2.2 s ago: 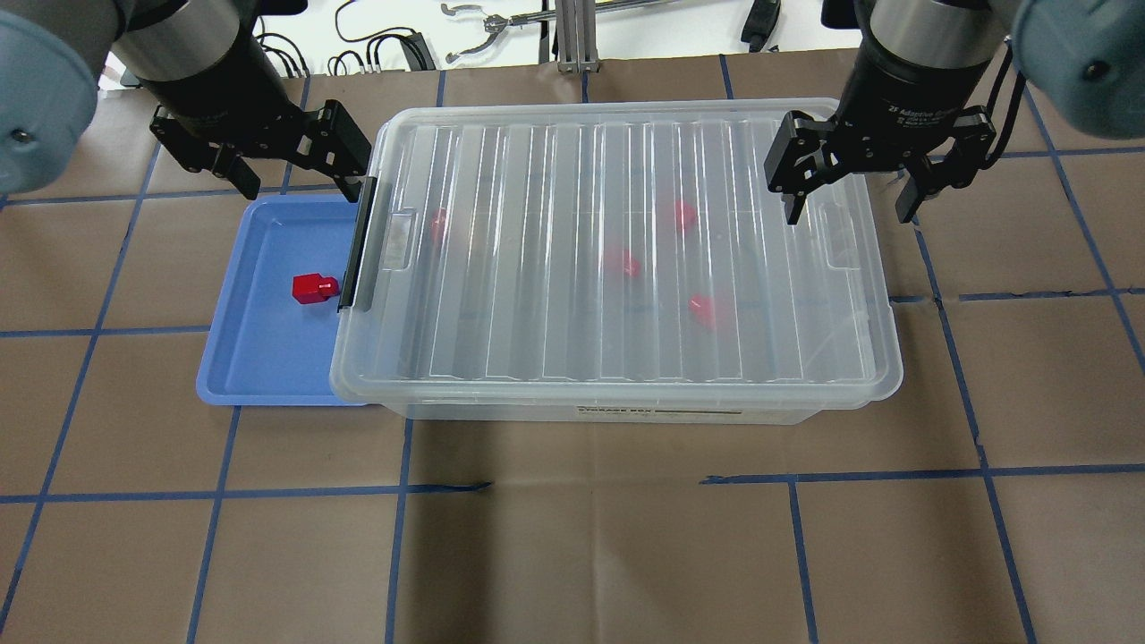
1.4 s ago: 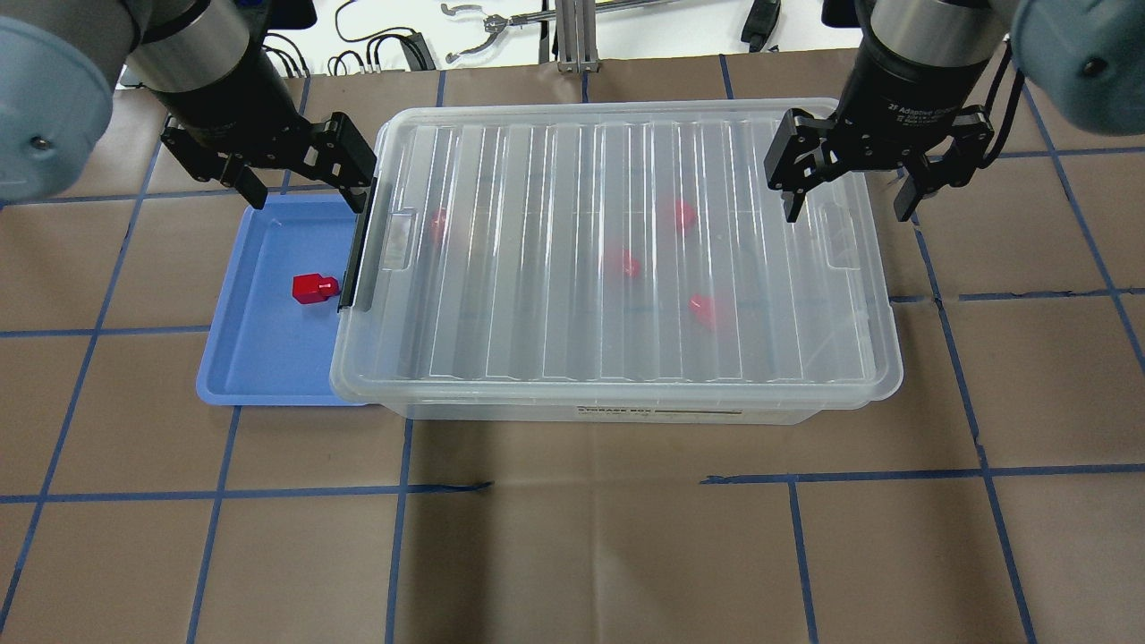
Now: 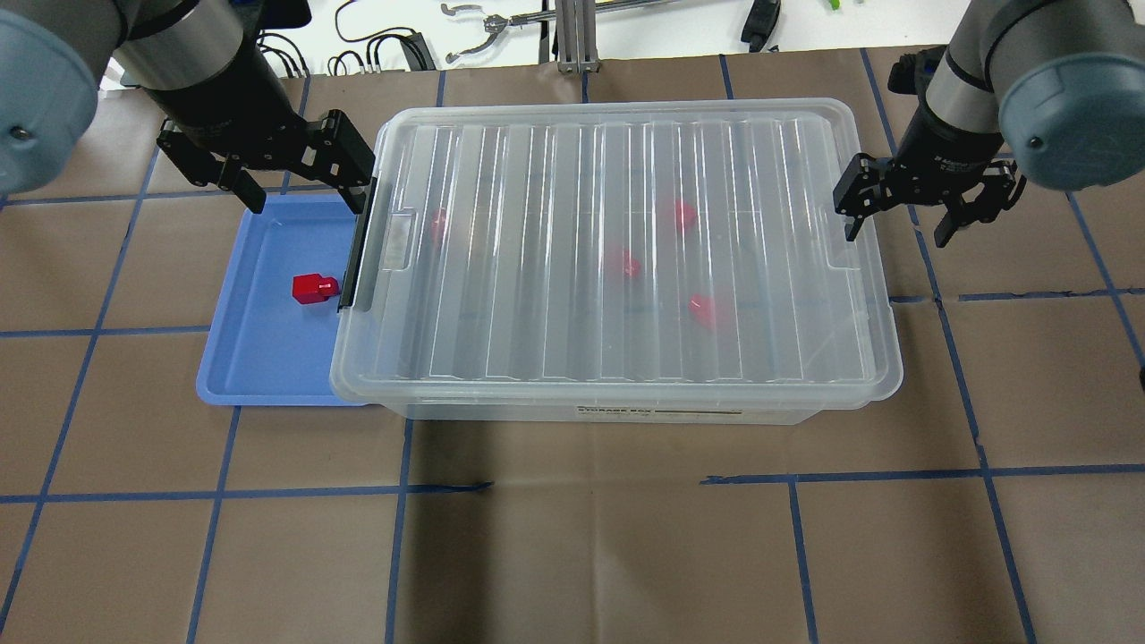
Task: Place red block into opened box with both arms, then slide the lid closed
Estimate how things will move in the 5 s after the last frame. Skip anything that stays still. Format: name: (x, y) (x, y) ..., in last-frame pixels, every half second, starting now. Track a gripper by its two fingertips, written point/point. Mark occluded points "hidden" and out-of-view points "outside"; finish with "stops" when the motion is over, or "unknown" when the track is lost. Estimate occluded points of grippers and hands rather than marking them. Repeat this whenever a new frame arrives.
clear ribbed plastic lid: (617, 249) (626, 248) (635, 247) (671, 246) (707, 245) (742, 245) (784, 246) (803, 247) (816, 247) stops
robot's left gripper: (267, 206)/(358, 206) (266, 206)/(357, 205) (266, 209)/(357, 207) (272, 218)/(362, 217) (265, 213)/(351, 224) (255, 194)/(322, 229) (228, 193)/(269, 243) (251, 197)/(270, 253) (263, 224)/(270, 280) (277, 244)/(276, 298) (296, 255)/(294, 306)
robot's right gripper: (851, 235)/(933, 241) (851, 261)/(930, 268) (868, 259)/(947, 265) (906, 254)/(985, 258) (945, 247)/(1024, 248) (981, 249)/(1060, 247) (1025, 251)/(1106, 247) (1062, 248)/outside (1084, 225)/outside (1061, 161)/outside (902, 122)/(1008, 118)

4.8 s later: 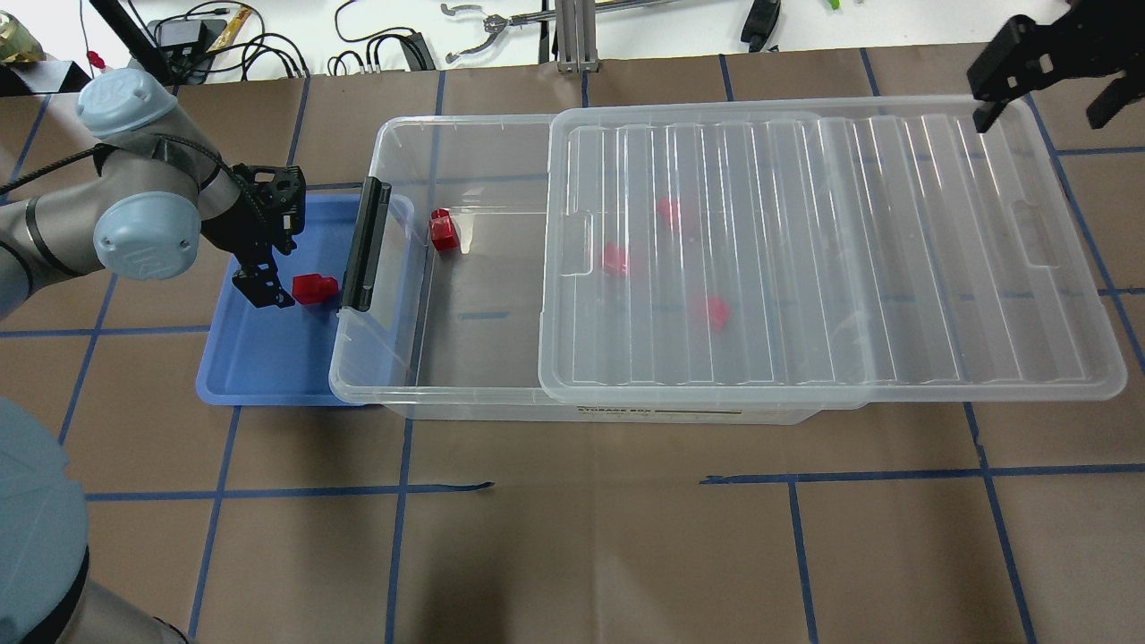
red block: (315, 288) (309, 281) (303, 274) (297, 267) (259, 259) (283, 254) (358, 256) (434, 264) (475, 275) (485, 290) (487, 295)
robot's left gripper: (288, 251)/(287, 303) (305, 264)/(303, 312) (309, 278)/(307, 305) (294, 261)/(292, 281) (246, 250)/(243, 274) (269, 241)/(267, 267) (356, 246)/(354, 272) (428, 254)/(428, 277) (469, 265)/(469, 286) (479, 280)/(480, 300) (478, 270)/(480, 309)
robot's right gripper: (985, 127)/(1089, 124) (817, 137)/(922, 133) (784, 163)/(887, 158) (782, 172)/(882, 167) (786, 175)/(886, 170) stops

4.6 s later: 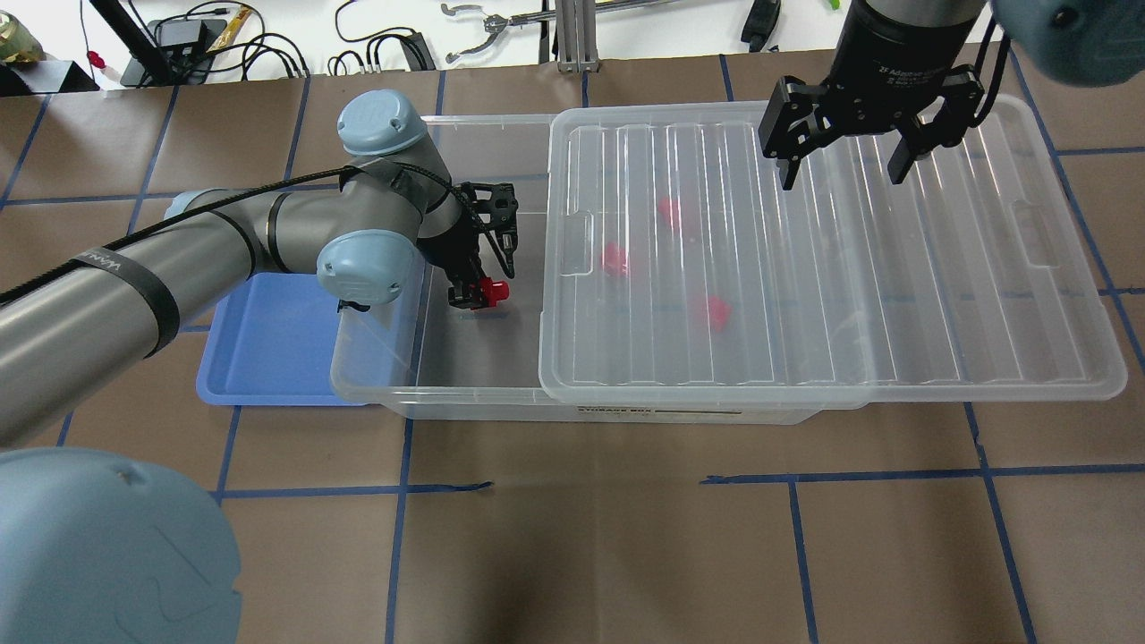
clear ribbed plastic lid: (816, 247) (816, 247) (816, 247) (816, 247) (816, 247) (816, 247) (816, 247) (816, 247) (804, 246) (790, 245) (768, 245)
robot's left gripper: (480, 283)/(481, 303) (474, 263)/(476, 309) (427, 237)/(430, 297) (370, 210)/(394, 269) (288, 185)/(357, 220) (251, 189)/(339, 196) (224, 177)/(315, 173) (150, 167)/(248, 155) (175, 174)/(268, 156) (244, 182)/(335, 167) (255, 188)/(344, 174)
robot's right gripper: (788, 183)/(888, 178) (788, 182)/(887, 178) (822, 169)/(920, 162) (951, 146)/(1050, 135) (1093, 159)/outside (1135, 189)/outside (1113, 230)/outside (1101, 244)/outside (1084, 251)/outside (1063, 244)/outside (1039, 248)/(1119, 245)

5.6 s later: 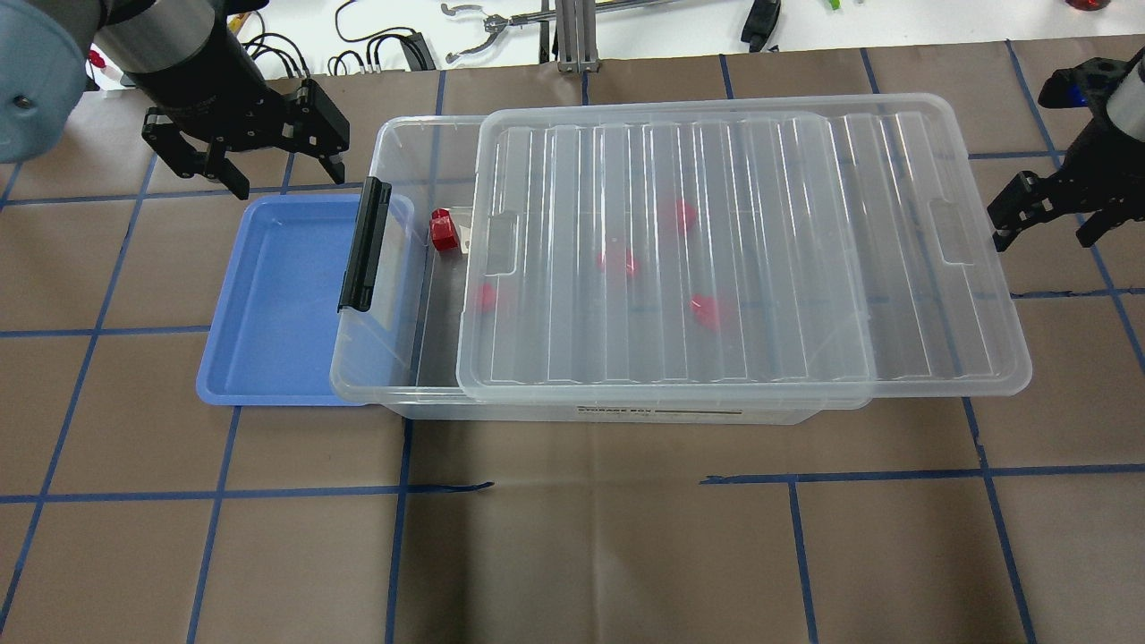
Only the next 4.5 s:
clear ribbed plastic lid: (732, 245) (705, 247) (674, 245) (646, 245) (631, 245) (617, 245) stops
robot's left gripper: (250, 193)/(338, 178) (250, 206)/(339, 191) (253, 204)/(341, 188) (245, 201)/(334, 186) (227, 185)/(324, 175) (231, 197)/(335, 190) (251, 190)/(355, 182) (268, 184)/(368, 178) (265, 204)/(365, 198) (262, 194)/(361, 186)
robot's right gripper: (1000, 245)/(1080, 241) (972, 252)/(1051, 251) (939, 249)/(1017, 249) (911, 247)/(988, 247) (891, 247)/(967, 248) (882, 238)/(959, 239) (886, 196)/(972, 194) (811, 166)/(910, 168) (772, 171)/(872, 176) (767, 174)/(867, 179)

